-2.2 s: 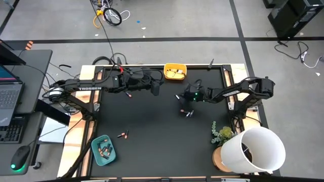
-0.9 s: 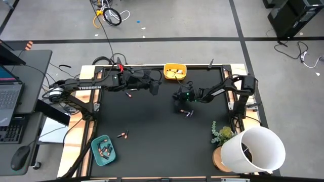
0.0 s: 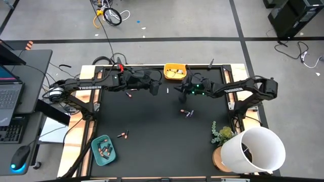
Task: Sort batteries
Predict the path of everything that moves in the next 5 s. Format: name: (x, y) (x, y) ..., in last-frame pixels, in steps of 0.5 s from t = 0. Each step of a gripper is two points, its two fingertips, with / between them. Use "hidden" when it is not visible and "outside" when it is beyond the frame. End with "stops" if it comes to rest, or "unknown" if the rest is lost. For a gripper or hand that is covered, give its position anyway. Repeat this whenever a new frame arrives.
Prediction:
left gripper: (152, 92)/(152, 87) (159, 97)/(161, 92) (165, 96)/(169, 92) (168, 95)/(173, 92) (168, 94)/(172, 92) (168, 94)/(170, 93) (169, 94)/(171, 93) (168, 83)/(170, 81) (165, 73)/(167, 71) (166, 72)/(168, 71) (167, 74)/(171, 72)
right gripper: (174, 87)/(174, 88) (179, 87)/(180, 88) (183, 91)/(184, 92) (186, 94)/(186, 95) (186, 94)/(186, 95) (186, 93)/(186, 94) (186, 90)/(186, 91) (186, 87)/(186, 88) (185, 86)/(185, 87) (183, 86)/(183, 87) (183, 85)/(183, 86)

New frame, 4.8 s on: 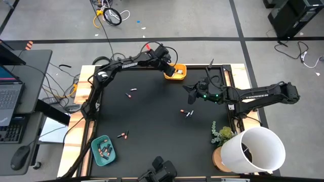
black and copper battery: (129, 95) (129, 95) (129, 95) hidden hidden hidden hidden hidden (118, 101) (116, 102) (115, 103)
left gripper: (168, 74)/(170, 72) (165, 75)/(169, 72) (152, 82)/(157, 79) (129, 95)/(134, 92) (126, 97)/(131, 94) (125, 98)/(130, 95) (125, 99)/(131, 96) (130, 99)/(132, 97) (131, 98)/(135, 96) (124, 102)/(129, 99) (118, 104)/(123, 101)

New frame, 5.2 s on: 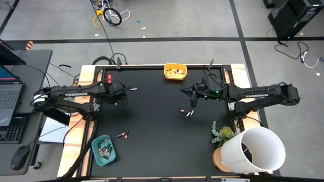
black and copper battery: (115, 103) (117, 102) hidden hidden hidden hidden hidden hidden hidden hidden (101, 147)
left gripper: (116, 104)/(121, 101) (114, 103)/(120, 101) (114, 103)/(118, 101) (114, 103)/(118, 101) (117, 102)/(120, 100) (122, 113)/(125, 111) (108, 143)/(111, 142) (102, 149)/(105, 148) (102, 149)/(105, 148) (104, 147)/(110, 144) (119, 132)/(123, 128)

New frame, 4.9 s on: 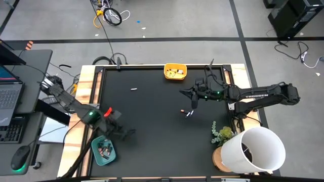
left gripper: (115, 136)/(120, 133) (131, 113)/(134, 108) (132, 99)/(135, 94) (132, 95)/(135, 89) (133, 93)/(135, 87) (134, 92)/(135, 87) (134, 91)/(136, 88) (143, 87)/(144, 85) (157, 81)/(158, 79) (170, 75)/(172, 72) (171, 75)/(173, 71)
right gripper: (179, 90)/(179, 92) (182, 92)/(182, 93) (178, 86)/(178, 87) (169, 78)/(169, 79) (165, 75)/(165, 76) (164, 72)/(164, 73) (164, 71)/(164, 72) (168, 64)/(168, 65) (171, 61)/(171, 62) (172, 61)/(172, 62) (174, 63)/(174, 64)

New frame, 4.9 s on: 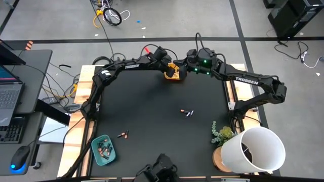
left gripper: (172, 75)/(174, 71) (166, 75)/(169, 70) (149, 83)/(152, 78) (128, 103)/(131, 98) (117, 117)/(120, 113) (117, 129)/(120, 124) (120, 137)/(123, 132) (120, 138)/(123, 133) (120, 137)/(122, 134) (116, 140)/(118, 137) (107, 147)/(110, 144)
right gripper: (173, 61)/(173, 62) (175, 70)/(175, 71) (183, 94)/(183, 96) (181, 94)/(181, 96) (177, 89)/(177, 92) (174, 102)/(173, 105) (172, 102)/(172, 105) (172, 100)/(172, 103) (172, 100)/(172, 103) stops

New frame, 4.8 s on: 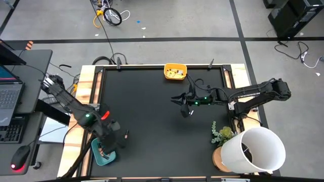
left gripper: (109, 145)/(111, 143) (105, 150)/(109, 147) (107, 144)/(111, 141) (122, 136)/(127, 133) (131, 134)/(136, 130) (150, 123)/(153, 119) (156, 118)/(159, 114) (157, 118)/(160, 114) (156, 118)/(159, 113) (154, 117)/(157, 113) (153, 118)/(156, 113)
right gripper: (171, 98)/(171, 101) (171, 97)/(171, 101) (171, 96)/(171, 100) (171, 96)/(170, 100) (173, 100)/(172, 104) (181, 107)/(181, 112) (182, 108)/(183, 113) (181, 109)/(182, 113) (175, 106)/(176, 109) (173, 107)/(174, 110) (176, 110)/(178, 114)

